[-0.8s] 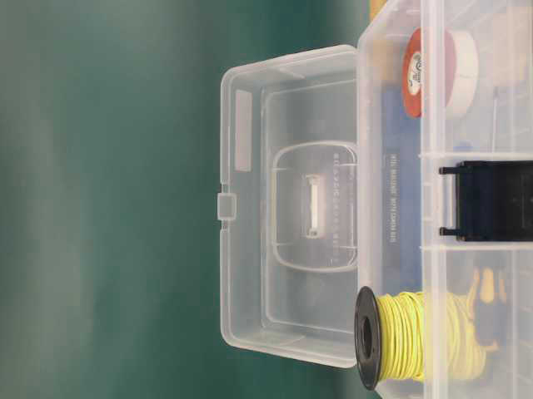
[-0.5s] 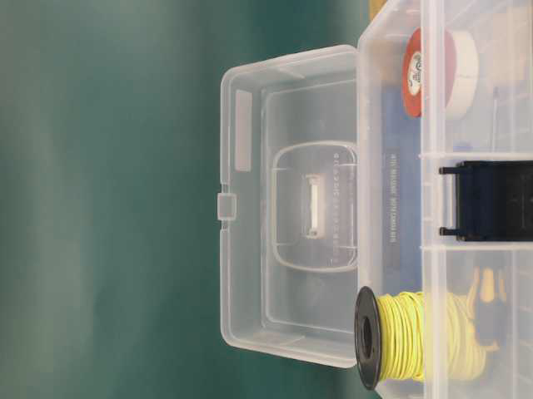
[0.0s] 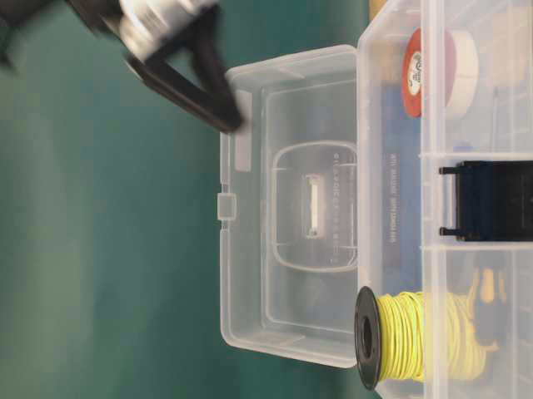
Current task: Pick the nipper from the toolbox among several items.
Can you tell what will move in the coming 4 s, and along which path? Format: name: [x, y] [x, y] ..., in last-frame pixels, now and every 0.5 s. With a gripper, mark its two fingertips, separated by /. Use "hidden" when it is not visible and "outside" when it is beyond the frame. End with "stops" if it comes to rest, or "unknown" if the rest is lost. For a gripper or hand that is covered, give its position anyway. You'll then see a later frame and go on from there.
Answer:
blue-handled nipper: [468, 173] [468, 173] [468, 173] [421, 169] hidden hidden hidden hidden hidden
black robot gripper: [240, 125]/[231, 131] [383, 159]/[370, 178] [482, 190]/[468, 209] [438, 196]/[426, 202] [472, 184]/[465, 191] [506, 172]/[503, 179] [513, 154]/[508, 166] [415, 118]/[390, 143] [359, 96]/[321, 130]

